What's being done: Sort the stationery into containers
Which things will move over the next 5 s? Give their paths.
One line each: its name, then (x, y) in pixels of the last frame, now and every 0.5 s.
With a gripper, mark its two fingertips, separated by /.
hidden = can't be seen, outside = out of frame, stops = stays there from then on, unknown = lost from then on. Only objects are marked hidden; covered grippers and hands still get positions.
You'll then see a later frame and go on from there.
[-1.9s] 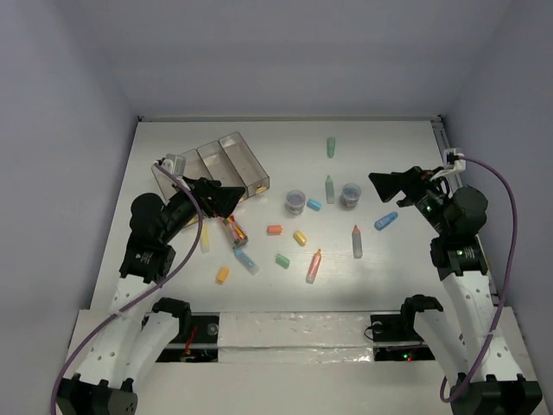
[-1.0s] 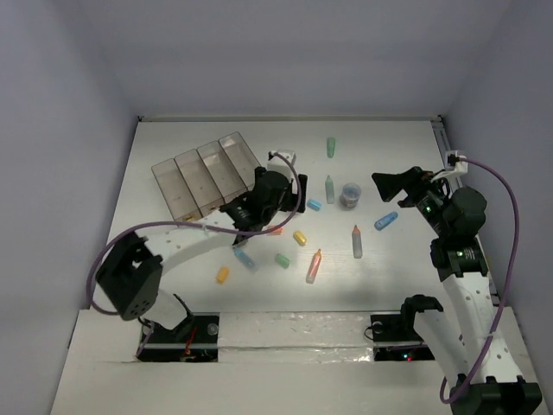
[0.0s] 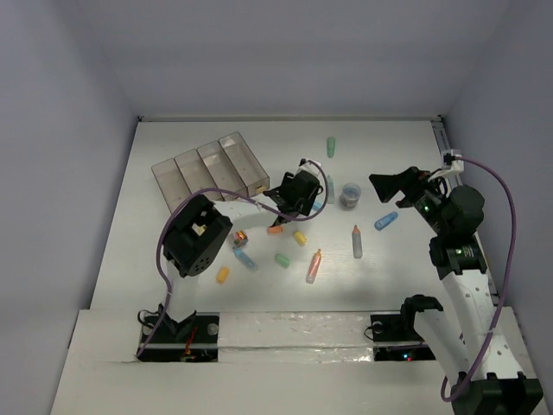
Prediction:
left gripper: (285, 195)/(306, 210) (262, 175)/(288, 188) (193, 144)/(219, 146) (200, 155)/(223, 155) (200, 160)/(226, 158) (217, 138)/(262, 147) (309, 171)/(346, 187) (334, 188)/(365, 207) (339, 191)/(362, 205) (329, 183)/(352, 197) (270, 154)/(298, 163)
right gripper: (383, 202)/(369, 176) (383, 202)/(369, 176) (382, 203)/(369, 176) (381, 204)/(368, 177) (380, 205)/(367, 179) (382, 205)/(370, 178) (394, 206)/(388, 175) stops

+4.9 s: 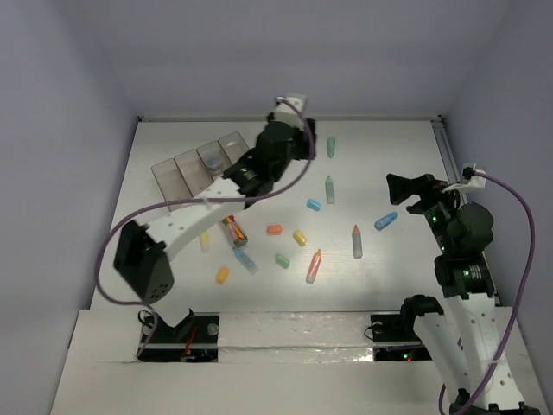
pink-capped tube of colored pencils: (233, 227) (233, 227) (233, 227) (233, 227) (233, 227) (233, 227) (235, 226) (230, 208) (235, 173) (241, 158) (243, 166)
left gripper: (285, 147)/(314, 158) (211, 180)/(237, 180) (220, 185)/(244, 183) (200, 167)/(243, 166) (174, 164)/(209, 165) (161, 191)/(197, 192) (155, 205)/(192, 207) stops
right gripper: (393, 205)/(387, 175) (388, 203)/(380, 176) (382, 203)/(371, 177) (365, 212)/(347, 190) (255, 215)/(271, 227) (236, 227)/(254, 225) (231, 234)/(244, 225) (225, 217)/(237, 207) (230, 181)/(242, 172) (236, 165)/(249, 158) (235, 168)/(254, 160)

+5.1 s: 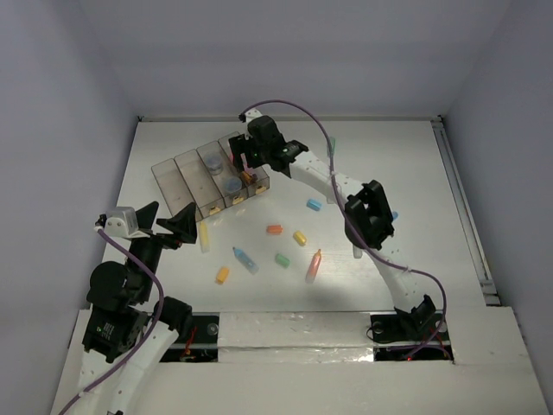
blue mini cutter: (386, 220) (386, 220) hidden (386, 220) (386, 220) (386, 220) (386, 220) (313, 203) (239, 185) (205, 178) (202, 194)
right gripper: (234, 168)/(255, 159) (308, 180)/(324, 175) (319, 234)/(328, 226) (292, 257)/(302, 261) (320, 243)/(337, 250) (349, 228)/(371, 239) (371, 217)/(395, 231) (304, 204)/(321, 209) (236, 190)/(246, 187) (203, 182)/(213, 178) (199, 183)/(221, 185)

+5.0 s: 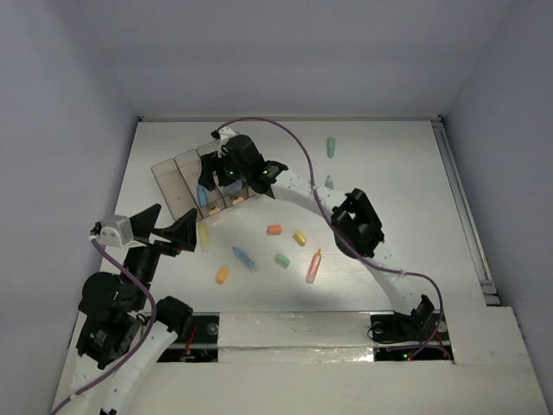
green mini cutter: (331, 147) (331, 147) (331, 147) (332, 149) (296, 147) (226, 166) (206, 191) (207, 197) stops
right gripper: (199, 183)/(221, 185) (310, 124)/(333, 127) (318, 148)/(344, 151) (324, 153)/(340, 155) (291, 153)/(301, 152) (223, 170)/(232, 168) (199, 185)/(215, 186) (215, 205)/(233, 211) (262, 239)/(272, 246) (227, 239)/(242, 243) (198, 252)/(215, 243)

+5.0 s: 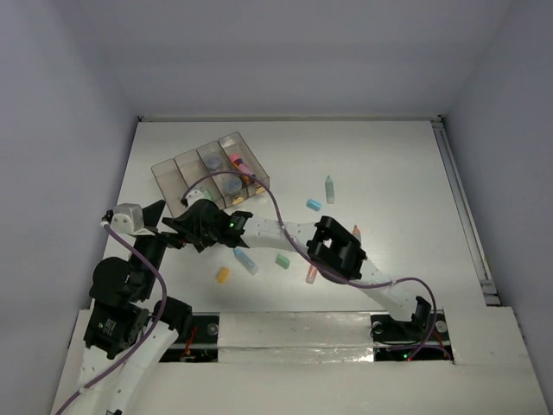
yellow highlighter: (204, 237) hidden (235, 206) (247, 193) (243, 195) (250, 201) (255, 205) (255, 209) (254, 213) (256, 215) (261, 217)
left gripper: (165, 201)/(200, 203) (170, 201)/(206, 204) (197, 201)/(227, 207) (235, 215)/(252, 221) (242, 210)/(254, 217) (251, 217)/(258, 222) (258, 221)/(262, 225) (259, 225)/(262, 229) (257, 228)/(261, 233) (259, 230)/(263, 235) (264, 232)/(267, 236)
right gripper: (198, 252)/(215, 243) (209, 240)/(219, 240) (232, 211)/(239, 206) (242, 199)/(251, 194) (239, 201)/(246, 196) (245, 207)/(252, 202) (268, 224)/(257, 211) (289, 230)/(285, 227) (296, 233)/(311, 237) (295, 231)/(308, 226) (295, 206)/(305, 202)

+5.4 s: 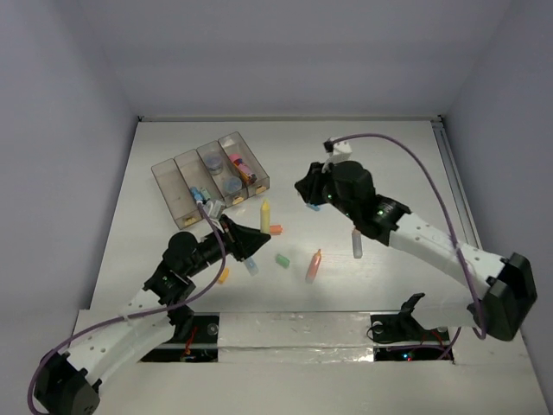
yellow highlighter: (265, 218) (267, 211) (267, 211) (268, 212) (269, 213) (268, 211) stops
yellow highlighter cap: (299, 188) (274, 185) (267, 187) (265, 188) (265, 187) (265, 187) (265, 188) (265, 190) (266, 192) stops
left gripper: (267, 233)/(270, 237) (268, 227)/(272, 231) (269, 226)/(272, 230) (269, 226)/(273, 231) (270, 228)/(274, 232) (269, 225)/(273, 230) (268, 222)/(271, 226) stops
right gripper: (295, 186)/(302, 183) (270, 182)/(277, 180) (262, 184)/(269, 182) (260, 185)/(267, 182) (261, 184)/(268, 182) (262, 184)/(269, 182) (261, 186)/(268, 183) (261, 188)/(268, 185) stops

